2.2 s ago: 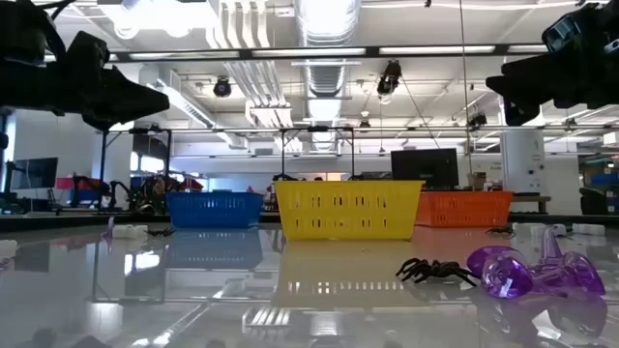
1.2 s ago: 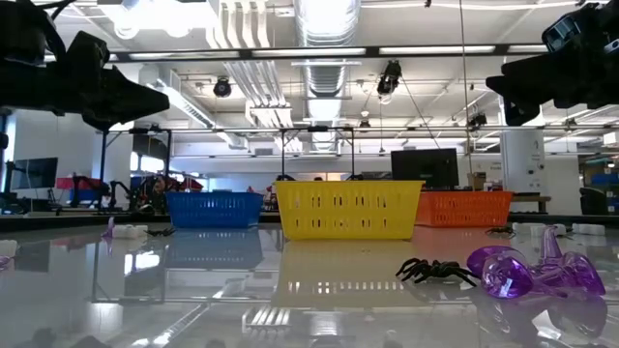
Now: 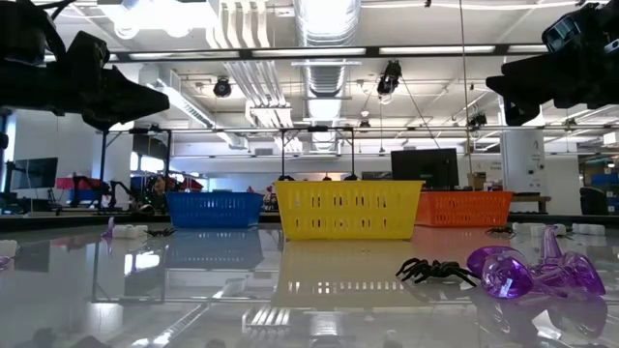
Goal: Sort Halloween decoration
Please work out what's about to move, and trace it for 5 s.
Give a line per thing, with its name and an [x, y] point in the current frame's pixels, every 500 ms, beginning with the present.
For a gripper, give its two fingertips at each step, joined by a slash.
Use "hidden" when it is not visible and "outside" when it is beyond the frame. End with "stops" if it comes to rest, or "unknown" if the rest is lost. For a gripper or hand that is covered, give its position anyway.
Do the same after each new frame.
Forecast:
robot's left gripper: [169, 106]/[169, 101] [169, 106]/[169, 101] [169, 106]/[169, 101] [169, 106]/[169, 101] [169, 107]/[169, 102] [169, 101]/[169, 96] [169, 98]/[169, 95] [170, 89]/[170, 85] [175, 101]/[175, 96] [180, 116]/[181, 110] [187, 86]/[188, 77]

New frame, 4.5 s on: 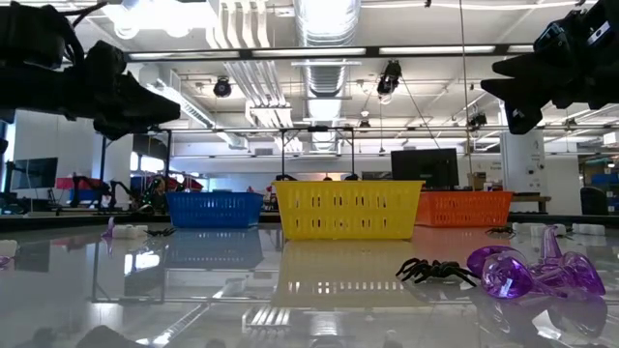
robot's left gripper: [180, 116]/[181, 110] [187, 86]/[188, 77] [197, 81]/[199, 69] [210, 75]/[213, 63] [224, 74]/[228, 64] [222, 63]/[225, 56] [221, 81]/[224, 72] [208, 98]/[213, 86] [197, 70]/[198, 60] [178, 74]/[177, 65] [159, 83]/[156, 76]
robot's right gripper: [488, 89]/[479, 102] [488, 89]/[479, 102] [489, 88]/[479, 101] [486, 89]/[477, 102] [486, 92]/[477, 104] [478, 87]/[472, 100] [472, 87]/[468, 102] [441, 64]/[441, 77] [418, 72]/[421, 83] [450, 119]/[462, 125] [526, 147]/[540, 150]

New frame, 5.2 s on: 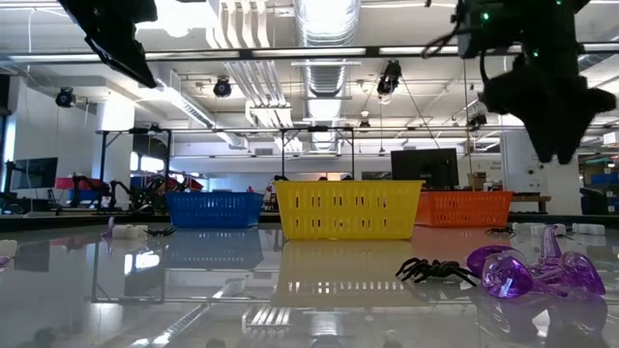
white plastic fangs: [588, 229] [588, 229] [585, 226] [583, 222] [572, 212] [489, 158] [476, 160] hidden hidden hidden hidden
robot's left gripper: [153, 86]/[150, 80] [153, 86]/[150, 80] [153, 87]/[150, 80] [153, 87]/[150, 80] [153, 87]/[150, 81] [153, 87]/[150, 81] [153, 87]/[151, 81] [153, 89]/[152, 84] [157, 88]/[156, 82] [171, 83]/[172, 76] [176, 94]/[174, 83]
robot's right gripper: [553, 164]/[569, 165] [566, 206]/[587, 207] [582, 236]/[606, 236] [593, 236]/[595, 236] [563, 211]/[564, 211] [481, 158]/[481, 158] [471, 155]/[472, 155] [452, 159]/[453, 159] [426, 129]/[427, 129] [423, 123]/[424, 124] [422, 123]/[425, 124]

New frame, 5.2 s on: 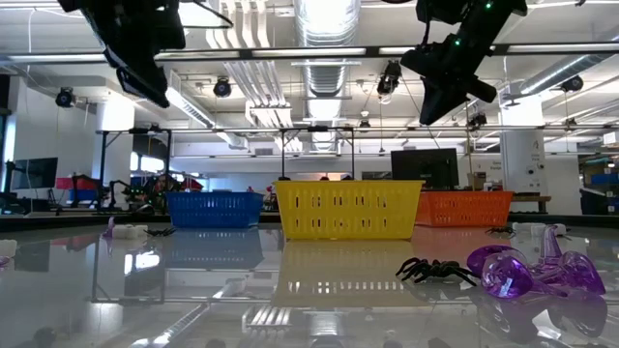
translucent purple toy: [108, 229] [108, 229] [108, 229] [108, 229] [108, 229] [113, 229] [113, 230] [115, 215] [172, 175] [195, 166] [204, 181]
robot's left gripper: [164, 107]/[161, 95] [117, 155]/[107, 144] [104, 181]/[95, 172] [110, 217]/[102, 210] [110, 226]/[102, 221] [107, 234]/[103, 232] [108, 227]/[108, 227] [108, 212]/[108, 212] [171, 172]/[171, 172] [194, 166]/[194, 166] [205, 182]/[205, 182]

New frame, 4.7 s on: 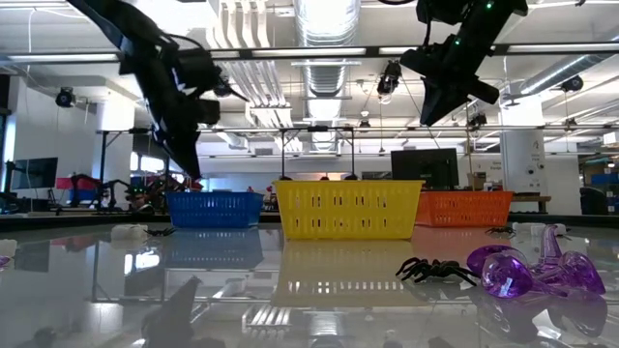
black toy spider: [500, 231] [500, 231] [500, 231] [500, 231] [500, 231] [500, 231] [500, 231] [501, 231] [501, 231] [497, 230] [491, 220]
robot's left gripper: [196, 177]/[196, 177] [207, 180]/[207, 179] [195, 175]/[196, 174] [199, 134]/[199, 129] [193, 96]/[192, 91] [190, 89]/[189, 84] [181, 93]/[179, 88] stops
robot's right gripper: [422, 124]/[426, 125] [421, 124]/[427, 125] [415, 121]/[425, 127] [415, 95]/[422, 107] [444, 80]/[448, 96] [479, 170]/[483, 172] [506, 211]/[505, 209] [510, 221]/[511, 220] [503, 238]/[506, 237] [498, 240]/[499, 240] [497, 225]/[497, 225]

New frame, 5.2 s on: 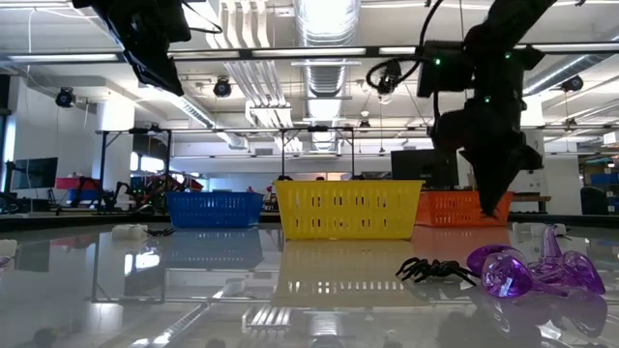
black toy spider: [488, 214] [417, 172] [384, 168] [373, 179] [361, 227] stops
robot's left gripper: [180, 94]/[178, 88] [180, 94]/[178, 88] [179, 95]/[178, 90] [177, 100]/[176, 96] [172, 102]/[170, 97] [170, 103]/[169, 99] [170, 104]/[169, 97] [166, 106]/[165, 97] [154, 96]/[150, 82] [102, 84]/[88, 65] [67, 85]/[42, 58]
robot's right gripper: [487, 209]/[487, 209] [402, 157]/[403, 157] [383, 166]/[383, 166] [363, 148]/[368, 156] [373, 134]/[382, 144] [358, 108]/[366, 115] [362, 119]/[369, 125] [376, 132]/[383, 136] [381, 136]/[387, 139] [392, 136]/[399, 140] [412, 125]/[419, 131]

